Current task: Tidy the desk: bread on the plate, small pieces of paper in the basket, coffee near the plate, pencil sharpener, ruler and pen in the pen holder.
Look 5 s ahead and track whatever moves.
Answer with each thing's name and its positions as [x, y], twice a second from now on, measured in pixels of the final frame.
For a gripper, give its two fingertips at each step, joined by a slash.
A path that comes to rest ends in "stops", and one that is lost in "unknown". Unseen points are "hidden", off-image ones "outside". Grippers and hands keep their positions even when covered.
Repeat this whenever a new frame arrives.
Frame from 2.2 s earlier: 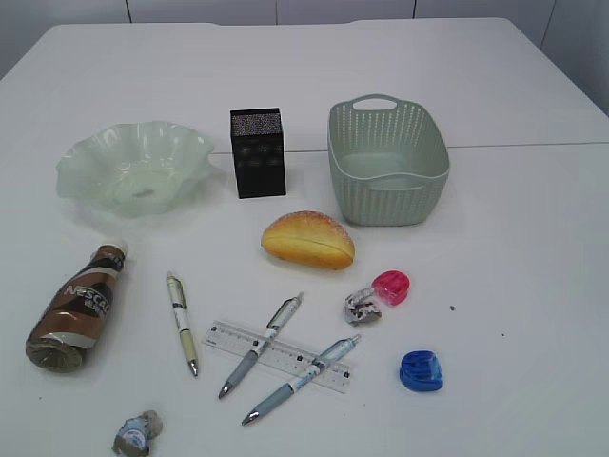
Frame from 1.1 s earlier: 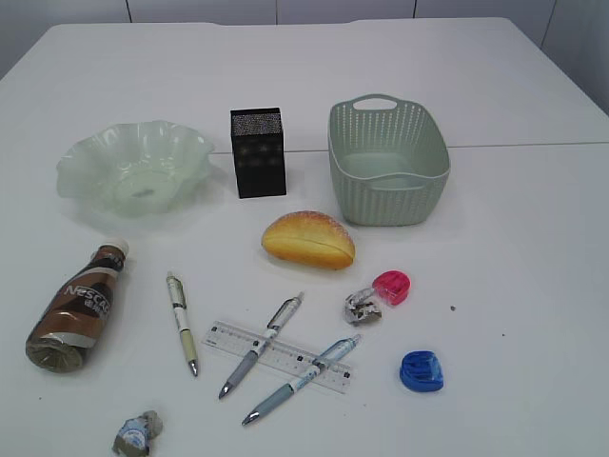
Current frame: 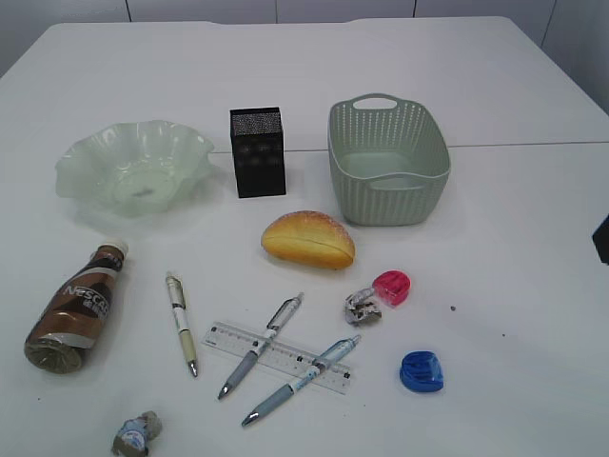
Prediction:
golden bread roll: [308, 239] [308, 239] [308, 239] [308, 239] [308, 239] [308, 239] [308, 239] [310, 239] [310, 240] [306, 242] [297, 243]
robot's left gripper: outside [124, 78]/[153, 105] [226, 153]/[239, 183] [283, 190]/[292, 223] [290, 188]/[302, 223] [298, 183]/[314, 222] [300, 189]/[317, 228] [300, 215]/[316, 252] [304, 214]/[319, 251] [310, 229]/[315, 241] [299, 233]/[304, 243]
robot's right gripper: outside [593, 241]/outside stops

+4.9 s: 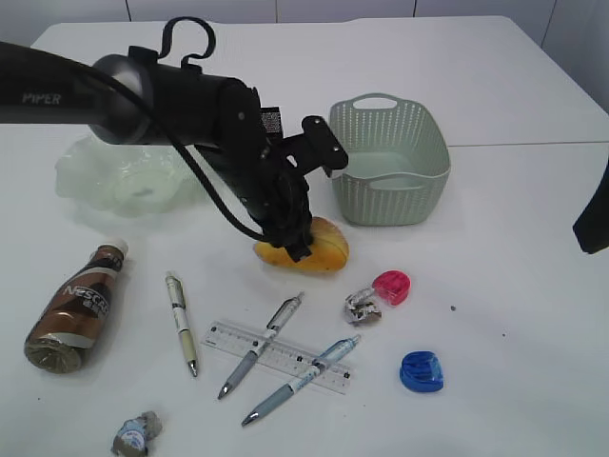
golden bread roll: [303, 244] [266, 242] [221, 210] [168, 155] [137, 137] [124, 148] [123, 161] [144, 177] stops
robot's left gripper: [303, 232]/[308, 241] [274, 222]/[281, 231] [237, 208]/[247, 214] [165, 125]/[180, 126] [80, 101]/[95, 101] [103, 138]/[122, 138] [89, 144]/[131, 148] [83, 137]/[128, 141] [72, 117]/[116, 118] [34, 73]/[82, 72] outside
robot's right gripper: [591, 243]/outside [591, 243]/outside [591, 243]/outside [591, 243]/outside [591, 243]/outside [590, 241]/outside [590, 240]/outside [590, 240]/outside [590, 240]/outside [589, 239]/outside [549, 257]/outside

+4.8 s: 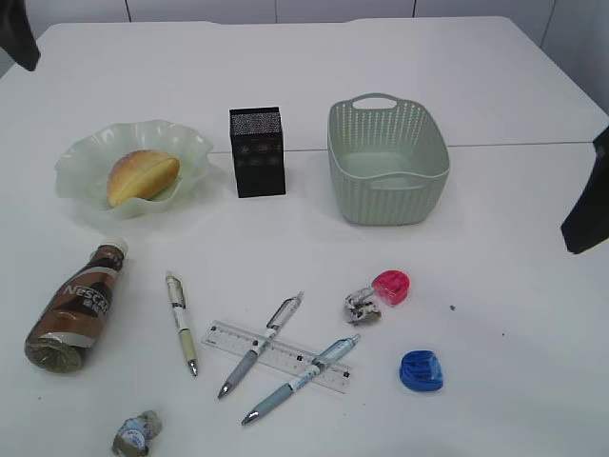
robot's left gripper: outside/[25, 59] outside outside outside outside outside stops
robot's right gripper: [574, 245]/outside [546, 256]/outside [503, 284]/[579, 287] [402, 310]/[472, 298] [232, 315]/[298, 278] [127, 356]/[192, 313] [115, 448]/[176, 397] [83, 437]/[148, 389] [82, 441]/[144, 394] [92, 455]/[151, 409] outside/[155, 414]

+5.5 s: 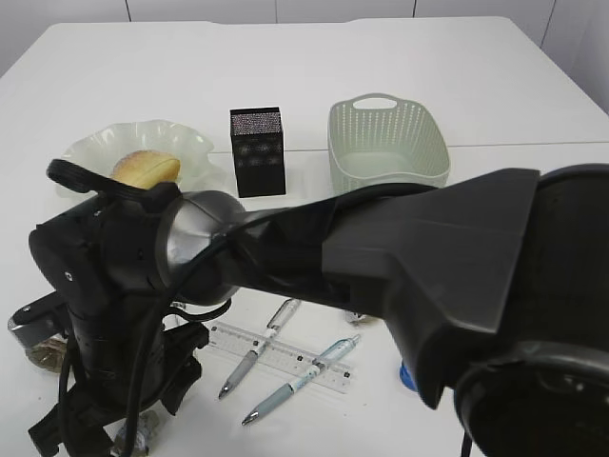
blue-grey crumpled paper: [137, 434] [139, 432] [139, 434] [141, 436] [103, 399] [137, 293] [213, 229] [294, 180] [374, 132] [392, 135] hidden
robot's right gripper: outside/[155, 415] [101, 455]/[149, 418] outside/[148, 427] [126, 446]/[130, 442] [87, 403]/[91, 400] [116, 301]/[121, 299] [254, 129]/[257, 128] [363, 78]/[366, 78] [387, 114]/[390, 113] [383, 131]/[405, 130] [371, 138]/[410, 137]

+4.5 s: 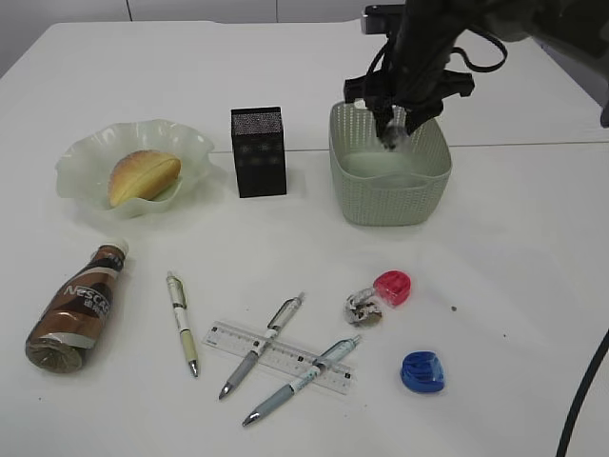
robot's right gripper: [382, 131]/[407, 129] [371, 138]/[409, 137] [370, 95]/[411, 96] [355, 153]/[400, 151] [325, 209]/[373, 206] [345, 278]/[391, 271] [340, 295]/[384, 286] [328, 302]/[372, 294] [330, 307]/[373, 299] stops

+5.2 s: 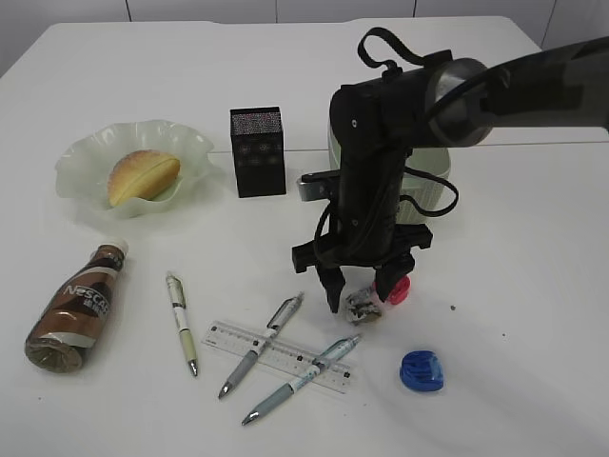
white-grey crumpled paper: [363, 306] [363, 306] [364, 307] [358, 298] [334, 235] hidden hidden hidden hidden hidden hidden
robot's left gripper: outside outside outside outside outside outside outside outside outside outside outside/[31, 227]
robot's right gripper: [332, 307]/[374, 297] [334, 314]/[375, 303] [343, 312]/[367, 306] [354, 309]/[354, 309] [318, 236]/[318, 236] [352, 131]/[352, 131] [385, 133]/[386, 133] [360, 141]/[402, 141] [373, 114]/[420, 113] [398, 95]/[449, 92] [449, 84]/[511, 83]

